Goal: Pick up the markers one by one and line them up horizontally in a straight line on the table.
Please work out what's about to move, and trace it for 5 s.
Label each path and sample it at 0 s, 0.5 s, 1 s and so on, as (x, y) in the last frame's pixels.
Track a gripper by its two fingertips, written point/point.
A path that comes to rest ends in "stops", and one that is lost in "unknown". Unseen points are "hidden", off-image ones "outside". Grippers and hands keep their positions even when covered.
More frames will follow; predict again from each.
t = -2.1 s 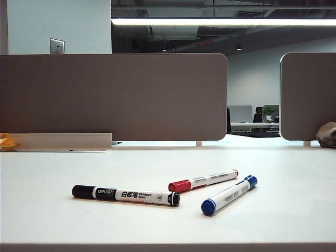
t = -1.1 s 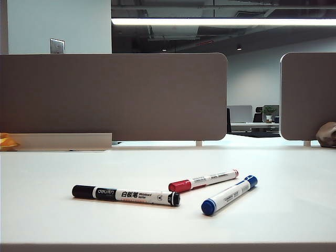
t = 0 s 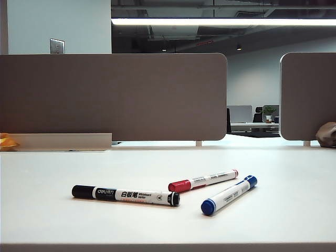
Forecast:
blue-capped whiteboard marker: (230, 195) (230, 195) (230, 195) (230, 195) (230, 195) (230, 195) (230, 195) (230, 195) (244, 198) (280, 205) (286, 198)
red-capped whiteboard marker: (204, 181) (204, 181) (204, 181) (204, 181) (204, 181) (204, 181) (204, 181) (204, 181) (199, 180) (187, 177) (197, 180)
robot's left gripper: outside outside (52, 61)/(53, 61) (63, 102)/(69, 98) (51, 127)/(59, 123) (41, 134)/(49, 130) (52, 159)/(59, 155) (75, 148)/(81, 146) (74, 172)/(80, 170) (75, 171)/(81, 170) (70, 175)/(76, 173)
robot's right gripper: outside outside (237, 67)/(238, 68) (234, 104)/(239, 106) (240, 128)/(252, 133) (220, 164)/(250, 170) (224, 165)/(255, 169) (217, 185)/(250, 189) (226, 195)/(244, 196) (262, 206)/(273, 205) (293, 211)/(301, 209)

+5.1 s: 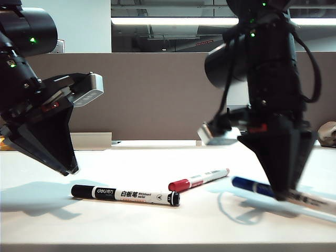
blue-capped whiteboard marker: (288, 196) (276, 190) (274, 204) (264, 209) (258, 208) (252, 206) (248, 204) stops
red-capped whiteboard marker: (199, 180) (194, 179) (202, 181) (196, 179) (192, 178) stops
robot's left gripper: (69, 176)/(75, 174) (66, 178)/(73, 176) (65, 179)/(71, 177) (65, 179)/(71, 177) (62, 181)/(69, 179) (57, 184)/(63, 182) (57, 184)/(63, 182) (60, 181)/(66, 180) (63, 179)/(69, 178) (66, 177)/(73, 175) (66, 177)/(73, 175)
robot's right gripper: (284, 202)/(291, 200) (272, 201)/(276, 200) (259, 210)/(261, 208) (250, 214)/(252, 212) (251, 216)/(251, 213) (239, 213)/(240, 209) (237, 213)/(238, 208) (238, 214)/(239, 208) (237, 215)/(238, 209) (237, 218)/(239, 211) (239, 219)/(242, 208)

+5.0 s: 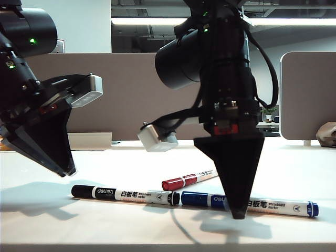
black-capped whiteboard marker: (126, 195) (124, 196) (121, 196) (120, 196) (118, 196) (116, 196) stops
blue-capped whiteboard marker: (249, 204) (247, 204) (243, 205) (243, 207) (242, 210) (239, 207) (237, 205) stops
robot's left gripper: (66, 177)/(73, 175) (65, 177)/(74, 175) (72, 175)/(80, 172) (89, 165)/(97, 159) (89, 165)/(97, 160) (88, 165)/(96, 160) (88, 165)/(96, 160) (83, 168)/(91, 164) (67, 162)/(76, 157) (64, 164)/(73, 159) (58, 167)/(67, 163)
robot's right gripper: (239, 219)/(242, 208) (237, 221)/(240, 208) (232, 223)/(235, 210) (230, 224)/(234, 211) (229, 223)/(232, 214) (229, 223)/(232, 213) (219, 209)/(224, 201) (202, 169)/(210, 164) (202, 142)/(214, 139) (207, 165)/(218, 161) (201, 165)/(215, 162)

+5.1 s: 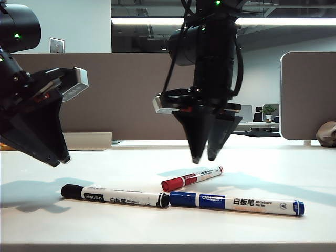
red-capped whiteboard marker: (192, 178) (192, 178) (192, 178) (192, 178) (193, 180) (192, 181) (174, 181) (153, 182) (169, 181) (185, 180) (179, 180)
robot's left gripper: (58, 167)/(67, 163) (57, 167)/(66, 163) (59, 164)/(68, 161) (59, 164)/(68, 161) (57, 165)/(67, 162) (57, 165)/(66, 162) (51, 165)/(61, 163) (51, 165)/(61, 163) (63, 158)/(72, 155) stops
robot's right gripper: (195, 163)/(210, 162) (177, 156)/(196, 158) (182, 155)/(203, 159) (193, 156)/(215, 160) (194, 172)/(217, 176) (183, 173)/(195, 177) (163, 169)/(174, 174) (152, 170)/(163, 175) (142, 162)/(157, 171) (154, 166)/(172, 173) (159, 127)/(175, 130)

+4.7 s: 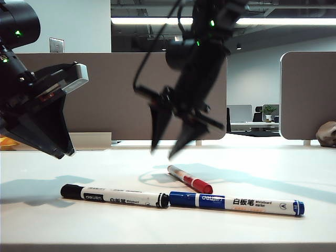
red-capped whiteboard marker: (190, 180) (174, 180) (176, 180) (186, 180) (186, 180) (182, 180) (184, 180) (165, 177) (126, 156) (108, 170) (101, 181)
robot's left gripper: (63, 158)/(72, 155) (59, 158)/(69, 156) (30, 146)/(40, 141) (45, 140)/(54, 134) (45, 140)/(55, 134) (46, 140)/(55, 133) (46, 140)/(55, 133) (43, 112)/(52, 106) (36, 107)/(45, 101) (25, 105)/(35, 100) (23, 104)/(33, 100)
robot's right gripper: (149, 151)/(166, 158) (170, 145)/(186, 147) (160, 155)/(176, 155) (161, 165)/(177, 165) (169, 172)/(184, 171) (169, 177)/(185, 176) (171, 182)/(179, 181) (151, 181)/(157, 181) (112, 152)/(119, 153) (86, 176)/(93, 176) (83, 181)/(96, 182)

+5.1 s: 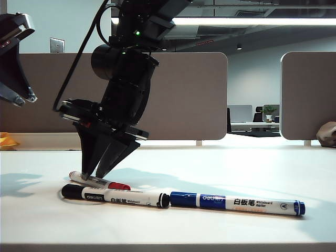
robot's left gripper: (22, 104)/(32, 100) (19, 106)/(29, 102) (29, 108)/(36, 108) (52, 117)/(57, 118) (33, 124)/(31, 128) (65, 122)/(59, 126) (80, 143)/(71, 149) (89, 147)/(76, 155) (95, 160)/(80, 170) (101, 169)/(86, 179) (103, 178)/(90, 188)
robot's right gripper: (81, 181)/(95, 182) (80, 124)/(96, 127) (130, 63)/(134, 64) (154, 14)/(159, 17) (193, 36)/(198, 39) (207, 50)/(211, 53) (207, 50)/(212, 53) (199, 47)/(204, 51) stops

